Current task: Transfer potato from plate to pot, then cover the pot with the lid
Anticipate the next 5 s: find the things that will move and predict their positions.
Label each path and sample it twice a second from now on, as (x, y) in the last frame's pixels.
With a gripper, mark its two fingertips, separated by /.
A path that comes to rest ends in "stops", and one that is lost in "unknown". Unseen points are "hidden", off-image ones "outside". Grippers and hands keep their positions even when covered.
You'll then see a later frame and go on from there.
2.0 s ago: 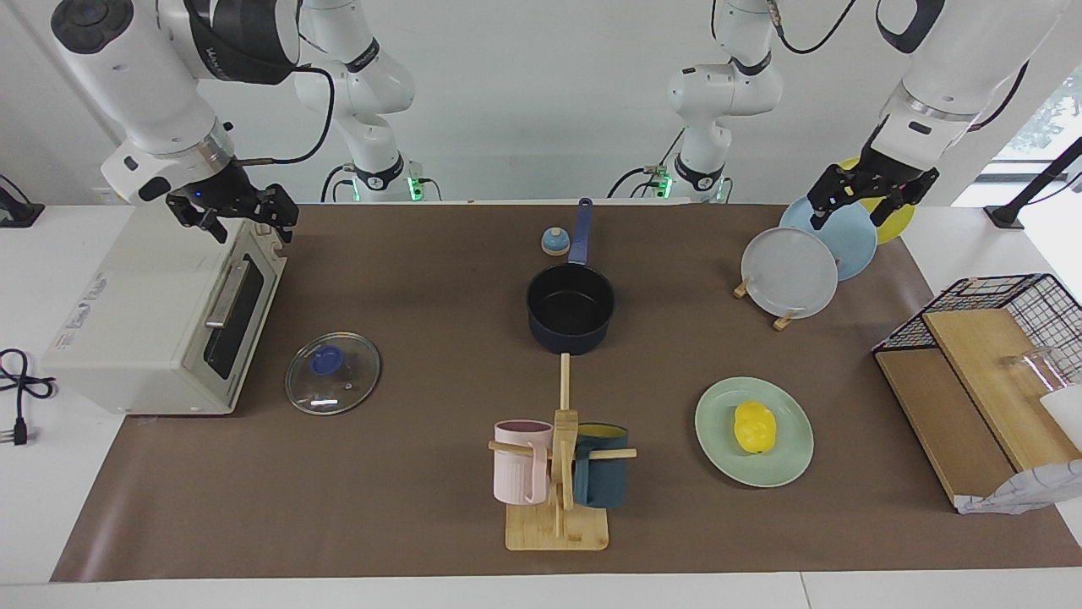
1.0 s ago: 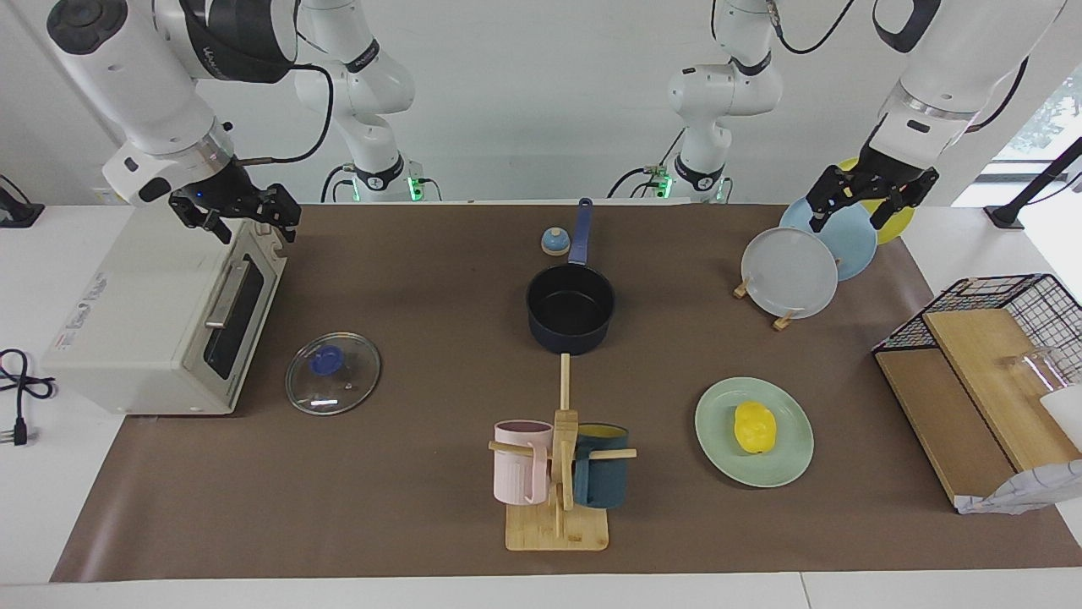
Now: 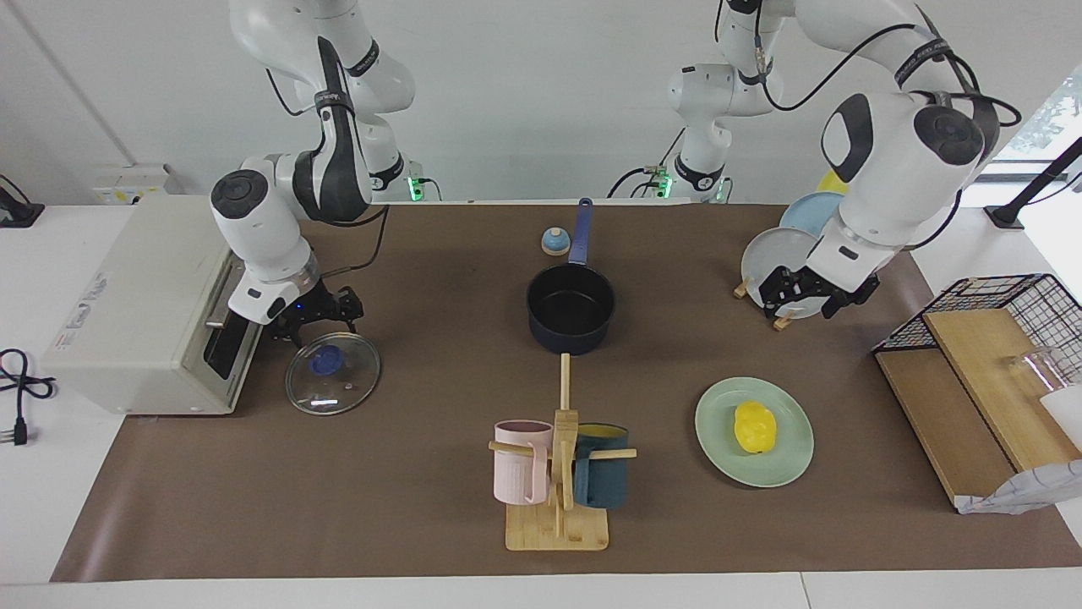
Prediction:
yellow potato: (754, 428) (754, 428) (754, 428) (754, 428) (754, 428) (754, 429) (754, 430) (753, 432) (754, 431) (770, 392) (776, 315)
glass lid with blue knob: (331, 372) (331, 372) (331, 372) (331, 372) (331, 372) (330, 374) (331, 372) (334, 367) (328, 354) (318, 331) (321, 324)
robot's left gripper: (772, 315)/(825, 314) (755, 373)/(805, 373) (744, 402)/(792, 402) (735, 414)/(783, 414) (734, 420)/(782, 420) (729, 425)/(777, 426) (730, 428)/(779, 429) (730, 429)/(778, 430) (736, 431)/(770, 432) (752, 391)/(788, 392) (758, 311)/(795, 313)
robot's right gripper: (301, 344)/(351, 331) (306, 359)/(354, 344) (301, 365)/(348, 350) (305, 365)/(346, 352) (303, 367)/(345, 354) (308, 368)/(341, 357) (309, 368)/(342, 357) (312, 363)/(346, 351) (306, 355)/(341, 342) (287, 321)/(326, 306) (296, 316)/(334, 301)

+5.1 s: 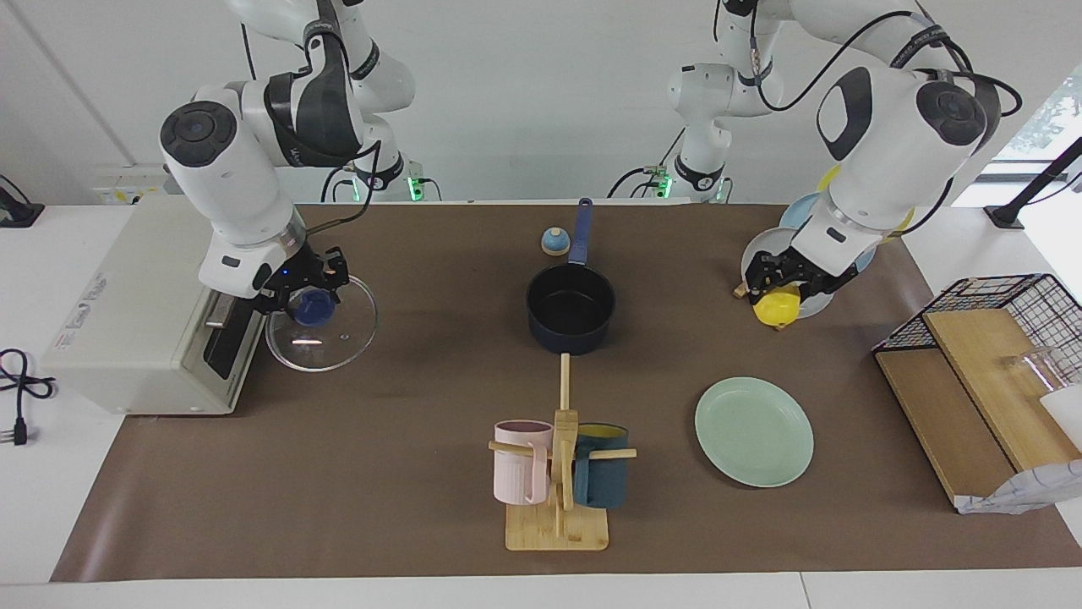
yellow potato: (776, 304) (745, 262) (677, 259) (593, 266) (576, 286) (573, 294) (569, 301) stops
glass lid with blue knob: (321, 323) (327, 320) (330, 318) (330, 318) (330, 318) (330, 318) (330, 318) (330, 318) (330, 318) (330, 318) (347, 312)
robot's left gripper: (757, 302)/(794, 303) (728, 257)/(764, 258) (659, 259)/(694, 259) (573, 269)/(606, 269) (557, 289)/(588, 290) (556, 297)/(586, 297) (552, 306)/(582, 306) (547, 306)/(577, 306) (547, 306)/(582, 307) (565, 289)/(611, 289) (661, 272)/(712, 271)
robot's right gripper: (295, 315)/(334, 301) (303, 311)/(342, 297) (304, 309)/(343, 296) (305, 309)/(344, 296) (305, 309)/(344, 296) (305, 309)/(344, 296) (305, 309)/(344, 296) (305, 309)/(344, 296) (305, 309)/(344, 296) (305, 309)/(344, 296) (318, 304)/(357, 291)

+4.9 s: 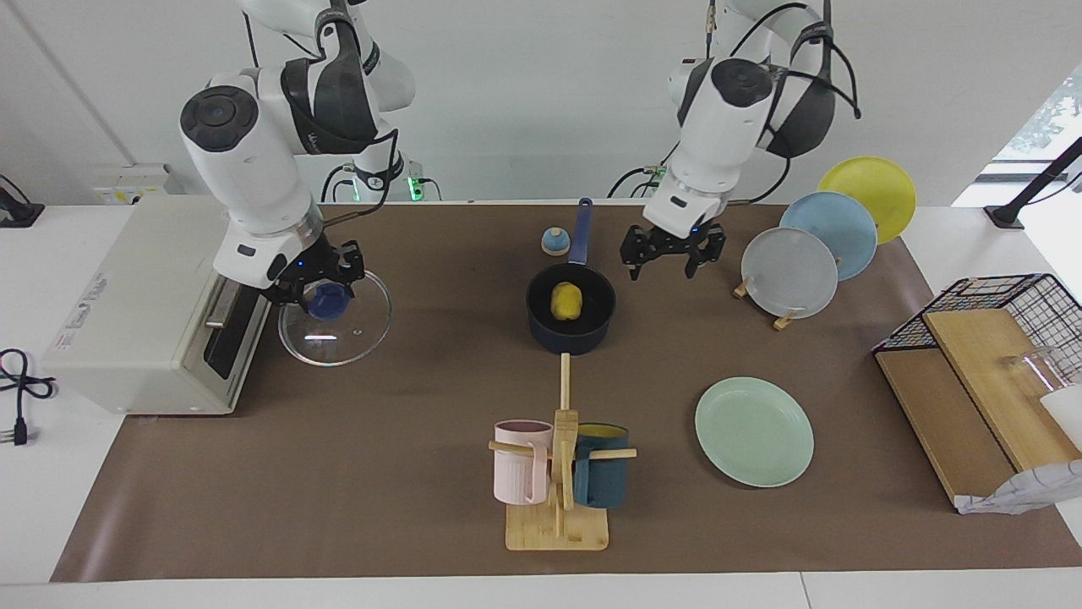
glass lid with blue knob: (335, 316) (428, 289) (535, 272) (560, 282) (568, 291) stops
robot's left gripper: (642, 276)/(692, 274) (785, 240)/(839, 239) (825, 235)/(879, 234) (813, 213)/(868, 210) (803, 213)/(858, 211) (802, 221)/(858, 219) stops
robot's right gripper: (311, 307)/(350, 294) (404, 276)/(442, 267) (528, 264)/(563, 256) (548, 271)/(580, 262) (546, 281)/(577, 272) (563, 286)/(593, 277) (560, 287)/(589, 279) (557, 288)/(586, 280) (556, 288)/(586, 280) (555, 289)/(584, 281) (545, 290)/(586, 280)

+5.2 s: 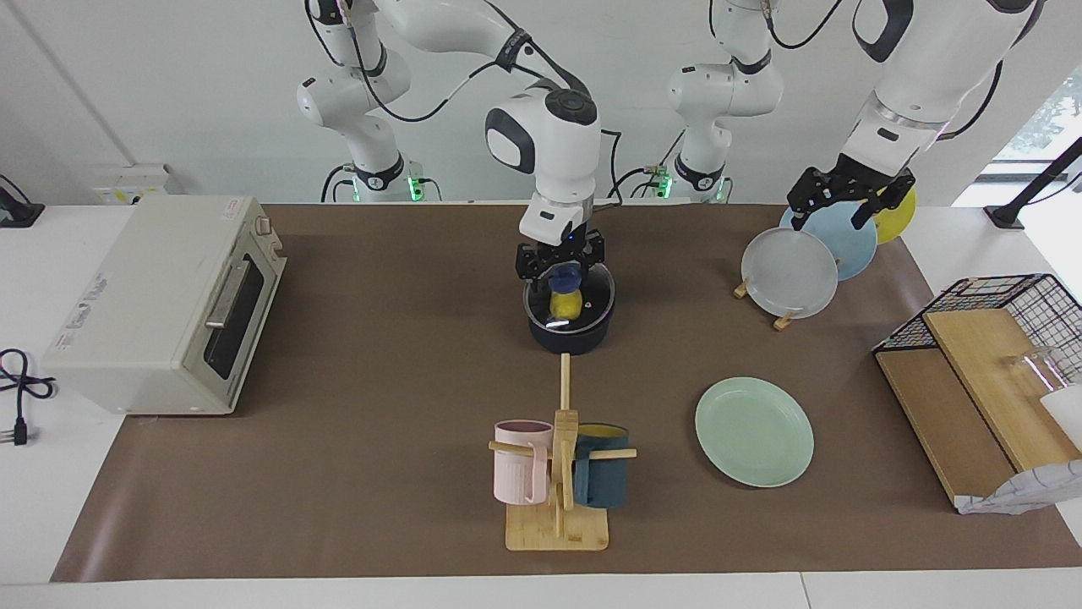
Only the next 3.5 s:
robot's right gripper: (536, 291)/(581, 281) (455, 257)/(512, 256) (342, 222)/(403, 224) (277, 235)/(339, 233) (273, 236)/(336, 237) (254, 233)/(316, 235) stops

